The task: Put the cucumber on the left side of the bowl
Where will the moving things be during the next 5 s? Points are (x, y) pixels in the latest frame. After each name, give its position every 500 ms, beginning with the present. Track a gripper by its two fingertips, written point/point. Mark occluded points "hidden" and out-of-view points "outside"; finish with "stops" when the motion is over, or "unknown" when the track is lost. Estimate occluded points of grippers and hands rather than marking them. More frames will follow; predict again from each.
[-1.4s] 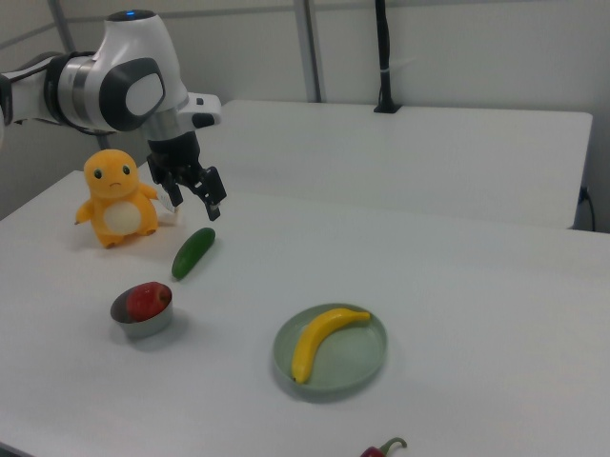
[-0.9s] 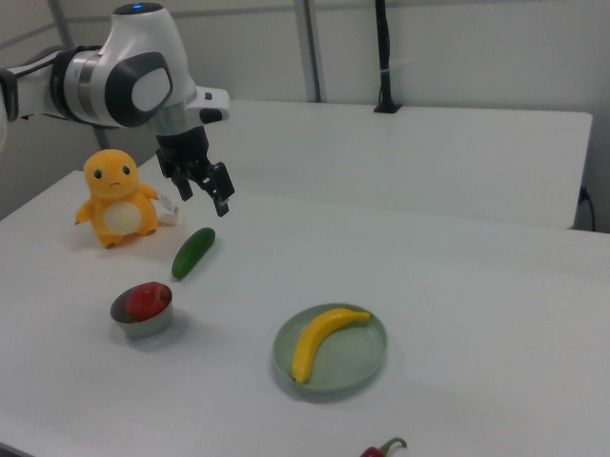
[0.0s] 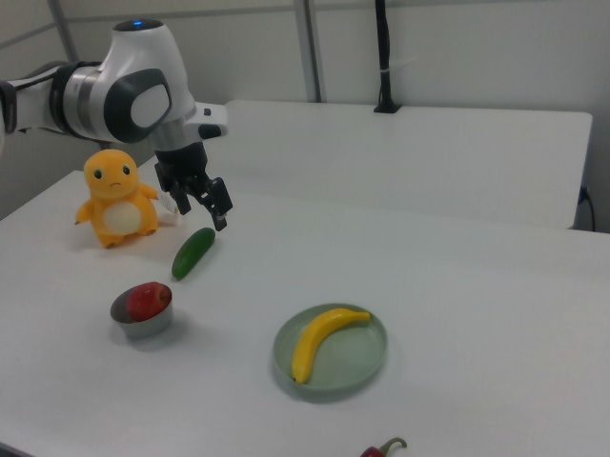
green cucumber: (193, 252) (193, 252) (193, 252) (193, 252) (193, 252) (201, 235) (206, 216) (175, 229) (144, 242) (117, 255) (101, 268)
gripper: (222, 228)/(190, 213) (220, 227)/(190, 212) (203, 229)/(175, 216) (202, 246)/(174, 235) (208, 255)/(181, 245) (207, 260)/(192, 256) (219, 220)/(204, 215) (203, 217)/(188, 214) (163, 234)/(144, 231) (120, 267)/(100, 266) (104, 280)/(86, 276)

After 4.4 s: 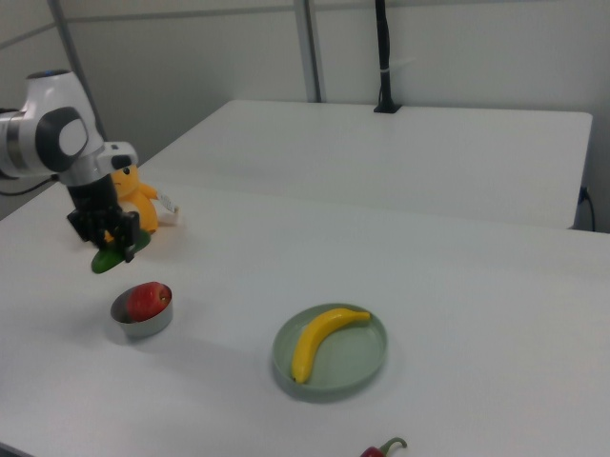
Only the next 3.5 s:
green cucumber: (121, 251) (105, 265) (93, 278) (90, 293) (95, 300) stops
gripper: (133, 258)/(113, 257) (104, 279)/(85, 277) (99, 287)/(83, 282) (96, 304)/(81, 299) (103, 301)/(72, 292) (118, 257)/(87, 250) (157, 231)/(125, 223) (187, 234)/(158, 220)

